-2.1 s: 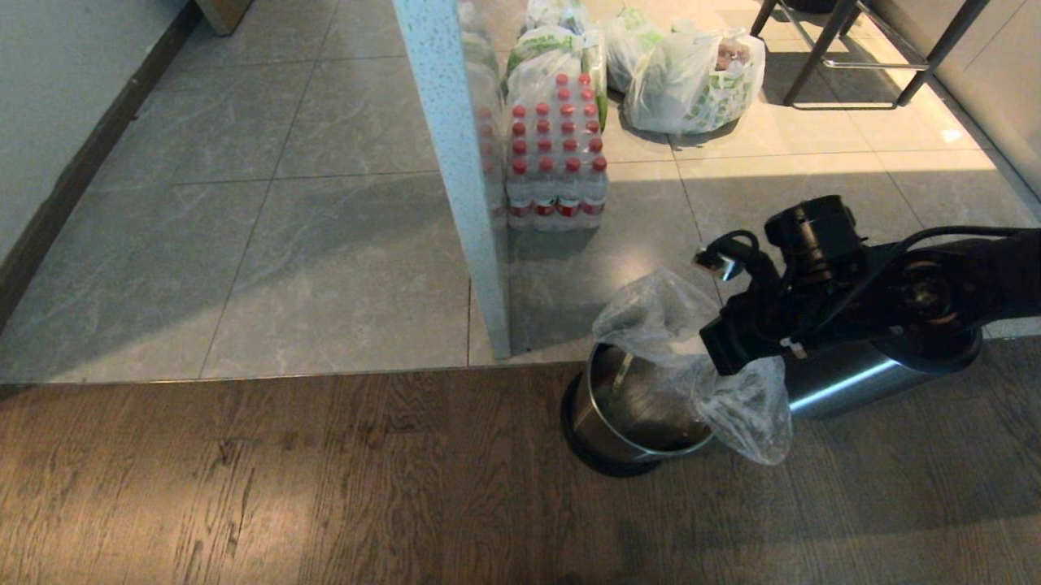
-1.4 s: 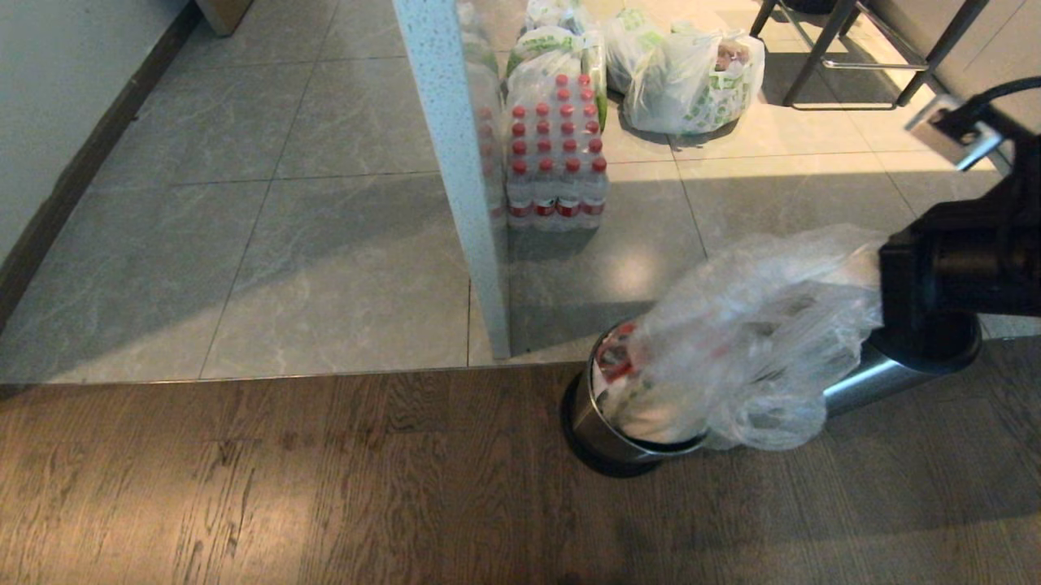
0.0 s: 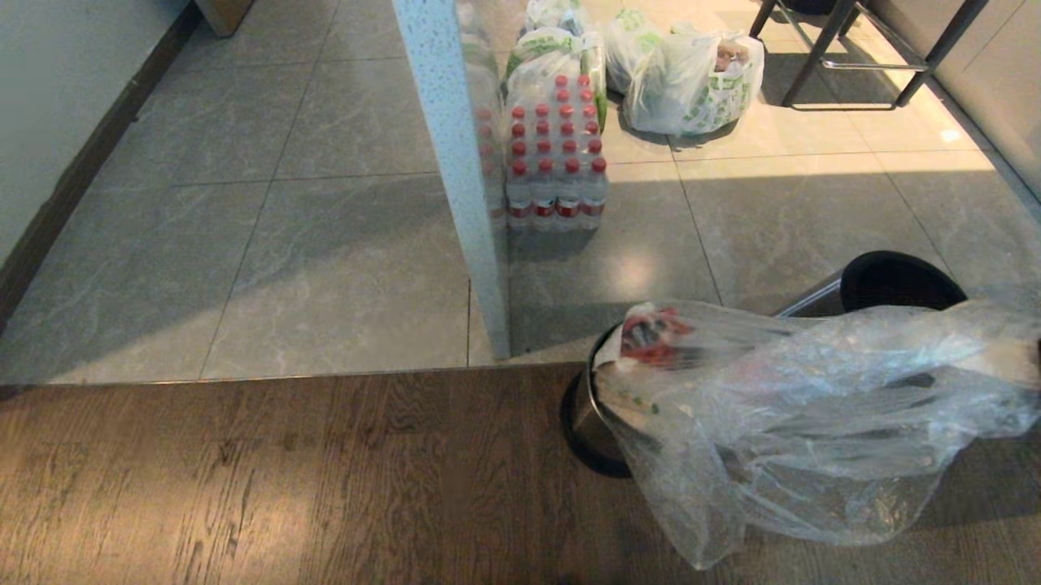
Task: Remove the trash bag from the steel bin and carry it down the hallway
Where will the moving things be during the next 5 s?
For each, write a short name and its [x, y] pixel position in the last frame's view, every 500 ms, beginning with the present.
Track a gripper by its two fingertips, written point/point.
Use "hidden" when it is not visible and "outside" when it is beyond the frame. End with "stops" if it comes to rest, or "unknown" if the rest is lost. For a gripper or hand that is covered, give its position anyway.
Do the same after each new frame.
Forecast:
clear plastic trash bag: [805, 419] [731, 400] [664, 403] [657, 391] [651, 380] [645, 371] [643, 375] [641, 377] stops
robot's right gripper: [894, 332]/[895, 331] [763, 316]/[764, 315] [682, 338]/[683, 337] [662, 374]/[689, 353] [648, 366]/[688, 334] [631, 369]/[675, 336] [611, 384]/[656, 351] [610, 419]/[655, 386] [593, 398]/[637, 366] [590, 395]/[632, 360] [599, 391]/[640, 356]

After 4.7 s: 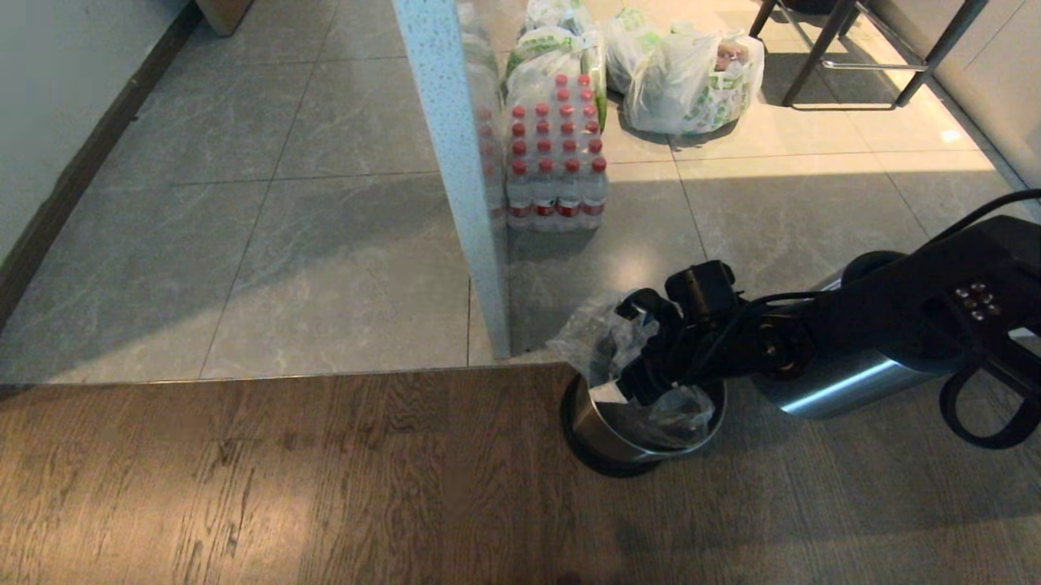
clear plastic trash bag: [634, 379] [633, 380] [632, 381] [631, 382] [629, 382] [628, 380] [628, 380] [628, 380] [632, 375] [651, 367] [676, 359]
robot's right gripper: [592, 396]/[633, 360] [603, 397]/[644, 362] [600, 403]/[641, 369] [591, 399]/[631, 366] [584, 394]/[622, 359] [582, 394]/[619, 358] [586, 391]/[612, 364] [600, 378]/[601, 377] [608, 374]/[609, 374] [630, 361]/[631, 360] [656, 343]/[657, 342]

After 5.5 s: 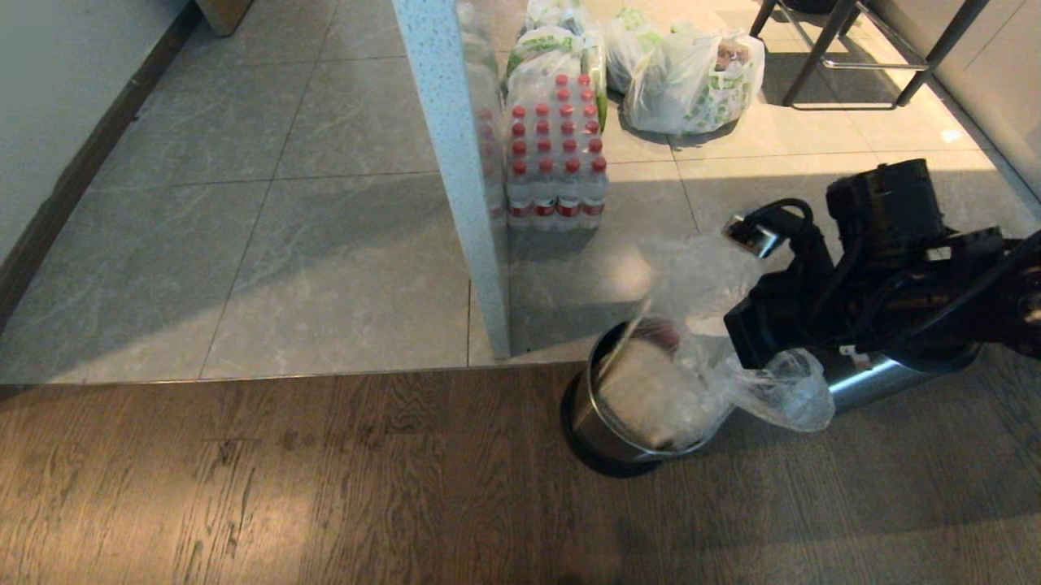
clear plastic trash bag: [699, 351] [714, 341] [729, 337] [747, 320] [758, 281] [761, 295] [771, 267] [778, 248] [780, 253] [799, 245] [822, 201]
steel bin with black base: [639, 397] [650, 384] [654, 387] [658, 393] [670, 353] [664, 365] [673, 342] [677, 332] [673, 350] [687, 342] [689, 309]
robot's right gripper: [686, 322]/[687, 321] [701, 298]/[702, 297] [712, 287]/[713, 286] [725, 261]/[726, 259] [732, 223]/[733, 222] [742, 237]/[744, 236] [758, 187]/[759, 186] [764, 164]/[766, 163] [769, 159]/[770, 158] [788, 140]/[790, 139] [815, 95]/[817, 94]

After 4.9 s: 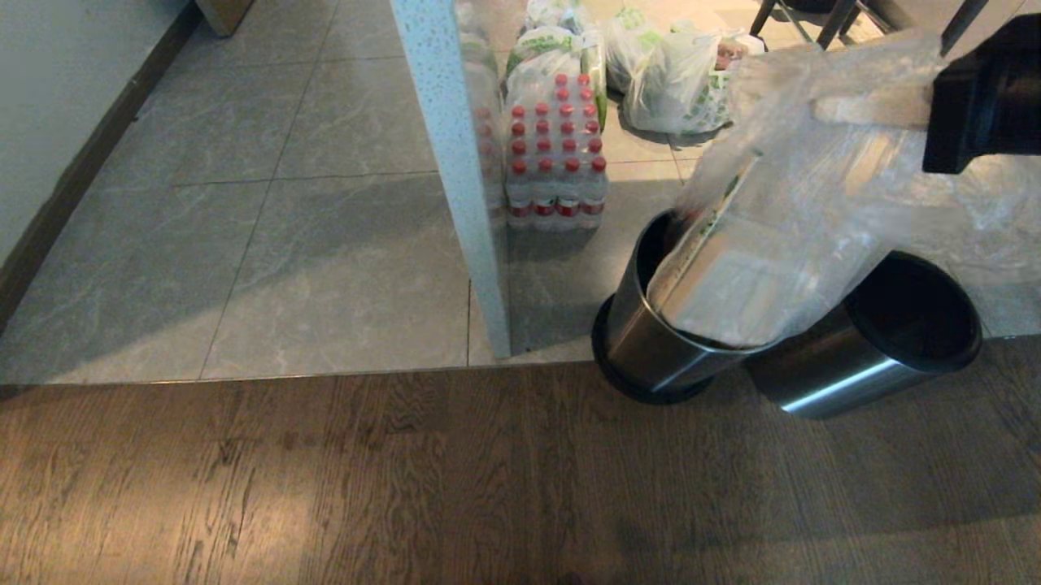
clear plastic trash bag: [821, 192] [824, 261] [844, 267] [861, 221] [850, 300] [850, 339] [855, 354] [860, 346] [864, 292] [864, 286] [884, 344]
steel bin with black base: [688, 302] [692, 349] [711, 365] [708, 332] [713, 392] [719, 423] [724, 435] [731, 457] [742, 498] [748, 520] [748, 520]
robot's right gripper: [812, 96]/[814, 95] [830, 96]/[832, 95] [833, 163]/[834, 162] [867, 126]/[868, 124] [830, 277]/[832, 276] [852, 197]/[854, 196] [843, 291]/[845, 290] [839, 290]/[840, 289] [849, 227]/[850, 226] [901, 203]/[903, 201] [1002, 252]/[1004, 250]

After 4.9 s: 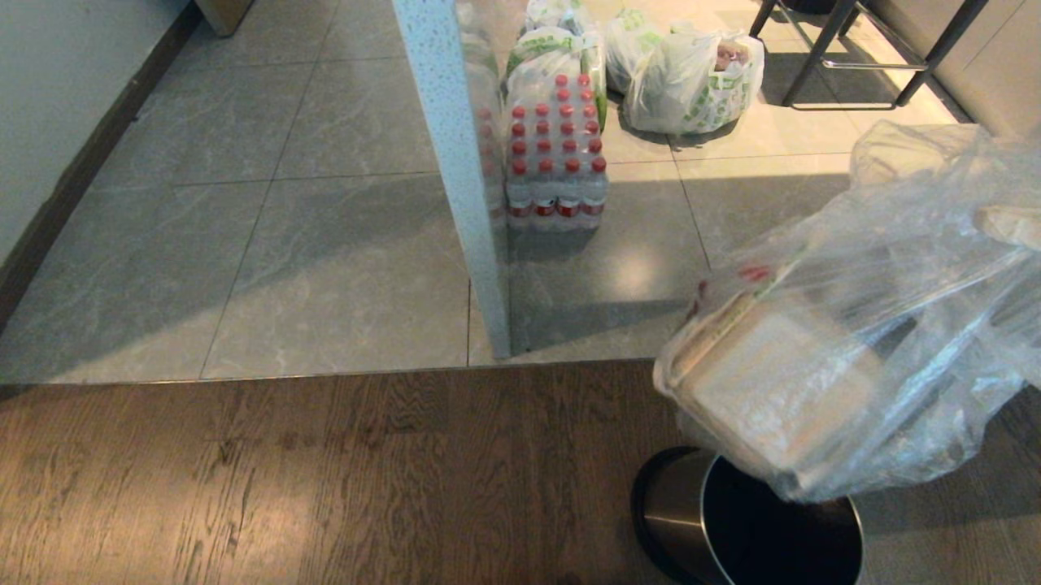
clear plastic trash bag: [862, 322] [934, 424] [959, 550] [956, 556] [956, 560] [956, 562] [956, 562] [954, 563] [950, 566] [946, 570] [942, 575]
steel bin with black base: [748, 520] [748, 520] [748, 520] [748, 520] [748, 520] [748, 520] [748, 520] [745, 522] [740, 526] [734, 535] [729, 543]
robot's right gripper: [976, 210]/[978, 209] outside outside [1027, 583]/[1030, 582] outside outside stops

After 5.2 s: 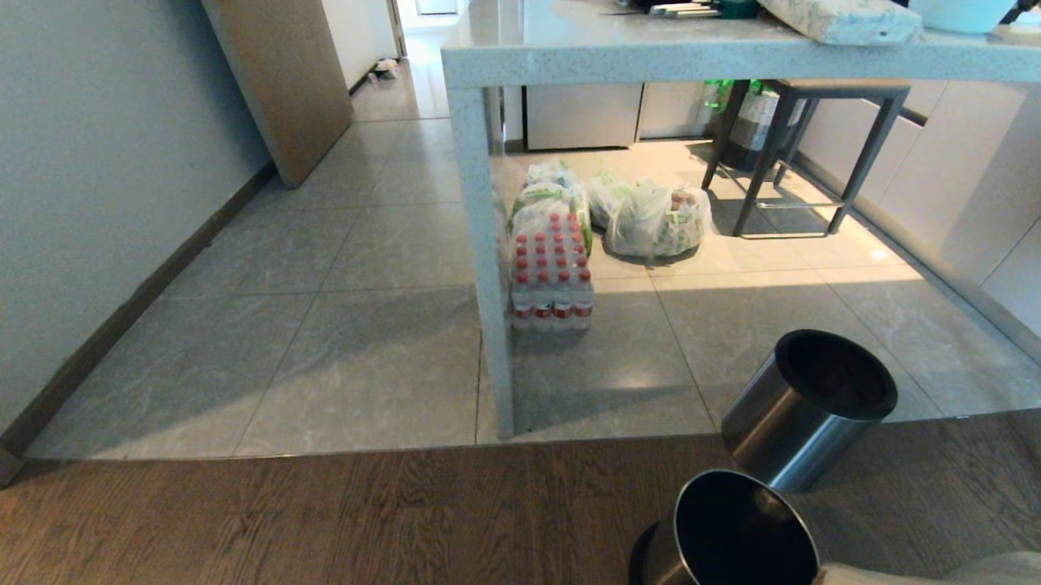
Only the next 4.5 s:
clear plastic trash bag: [940, 577] [934, 578] [928, 580] [932, 581] [952, 580] [968, 579] [968, 581] [985, 579] stops
steel bin with black base: [727, 546] [726, 551] [726, 557] [736, 557] [773, 557] [833, 555] [892, 553] [940, 550] [978, 546] [1005, 544]

